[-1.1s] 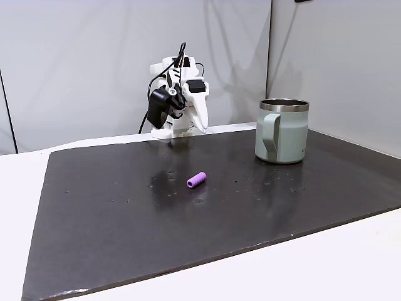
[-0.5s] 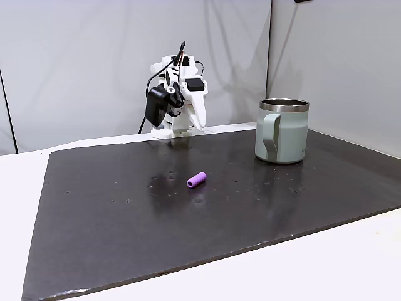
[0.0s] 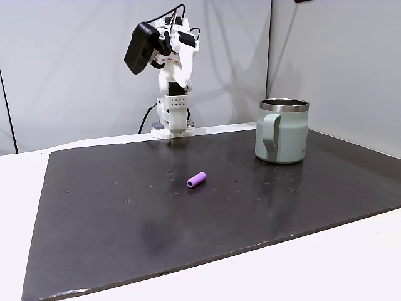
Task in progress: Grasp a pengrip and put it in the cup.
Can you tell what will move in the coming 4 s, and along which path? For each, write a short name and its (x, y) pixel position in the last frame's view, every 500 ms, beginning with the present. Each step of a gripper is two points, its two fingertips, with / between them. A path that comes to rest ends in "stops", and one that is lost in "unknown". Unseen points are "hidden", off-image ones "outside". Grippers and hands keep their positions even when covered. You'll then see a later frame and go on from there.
purple pen grip: (196, 180) (196, 180) (196, 180) (196, 180) (196, 180) (194, 168) (204, 116) (238, 101) (271, 86)
white robot gripper: (182, 87)/(184, 86) (179, 106)/(182, 106) (201, 146)/(207, 146) (201, 158)/(218, 162) (186, 172)/(207, 177) (189, 169)/(200, 171) (198, 116)/(210, 118) (232, 101)/(243, 102) (266, 86)/(277, 87)

